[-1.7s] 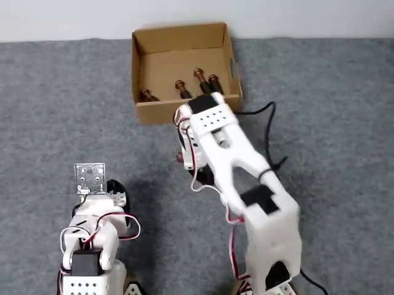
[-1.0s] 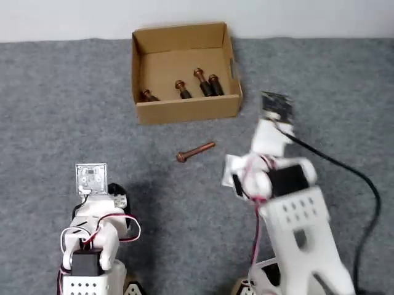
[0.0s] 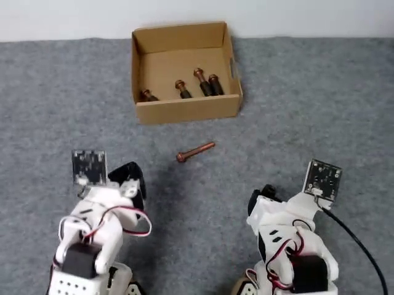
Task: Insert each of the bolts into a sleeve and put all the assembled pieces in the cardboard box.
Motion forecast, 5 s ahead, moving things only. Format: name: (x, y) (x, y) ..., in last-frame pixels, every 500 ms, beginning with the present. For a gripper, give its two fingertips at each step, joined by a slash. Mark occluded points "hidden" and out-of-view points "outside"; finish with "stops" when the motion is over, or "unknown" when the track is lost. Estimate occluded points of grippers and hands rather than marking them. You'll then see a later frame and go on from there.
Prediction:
copper bolt: (195, 152) (195, 152) (194, 149) (191, 141) hidden (191, 141) (190, 141) (188, 142) (187, 142) (174, 149) (171, 149)
left gripper: (130, 164)/(135, 163) (167, 153)/(175, 153) (183, 144)/(192, 144) (168, 139)/(176, 139) (182, 139)/(203, 132) (185, 141)/(214, 128) (179, 145)/(209, 130) (176, 149)/(206, 135) (173, 152)/(203, 139) (162, 150)/(175, 144) (156, 149)/(169, 144)

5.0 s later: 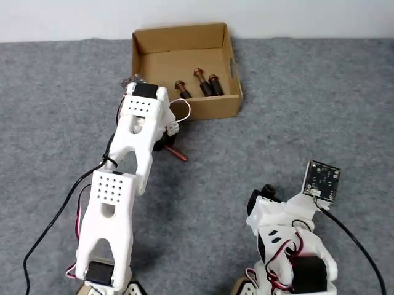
copper bolt: (171, 149) (166, 152) (166, 153) (166, 153) (155, 156) (144, 160) (152, 169) (165, 180) (172, 190) (177, 200) (203, 183)
black sleeve: (268, 193) (268, 193) (265, 194) (248, 197) (219, 200) (190, 204) (183, 203) (180, 202) (181, 204) (181, 206) (204, 188)
left gripper: (156, 149)/(169, 144) (155, 149)/(166, 143) (158, 145)/(167, 141) (157, 143)/(167, 141) (142, 148)/(155, 147) (128, 153)/(143, 152) (136, 161)/(152, 160) (150, 169)/(164, 170) (159, 181)/(174, 182) (164, 188)/(183, 198) (135, 178)/(143, 180)
right gripper: (257, 192)/(273, 199) (257, 192)/(273, 199) (254, 193)/(270, 199) (238, 197)/(254, 199) (210, 202)/(226, 199) (182, 207)/(197, 198) (174, 206)/(189, 196) (173, 206)/(187, 194) (174, 207)/(187, 194) (175, 208)/(188, 194) (196, 187)/(212, 179)

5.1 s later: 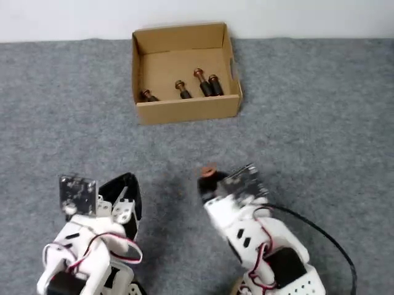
copper bolt: (209, 178) (239, 153) (220, 96) (201, 68) hidden hidden hidden (202, 90) stops
black sleeve: (209, 183) (239, 158) (221, 100) (202, 72) hidden hidden hidden (204, 95) stops
copper bolt with black sleeve: (184, 92) (184, 92) (184, 92) (183, 92) (178, 93) (173, 95) (168, 96) stops
left gripper: (127, 175)/(133, 175) (124, 194)/(129, 194) (124, 194)/(129, 195) (124, 198)/(129, 199) stops
right gripper: (201, 181)/(218, 175) (229, 157)/(247, 158) (211, 103)/(229, 100) (194, 79)/(209, 73) (193, 87)/(209, 80) (191, 96)/(208, 88) (194, 107)/(211, 100) (207, 125)/(225, 121) (229, 149)/(245, 147) (249, 172)/(261, 172) (254, 187)/(260, 185)

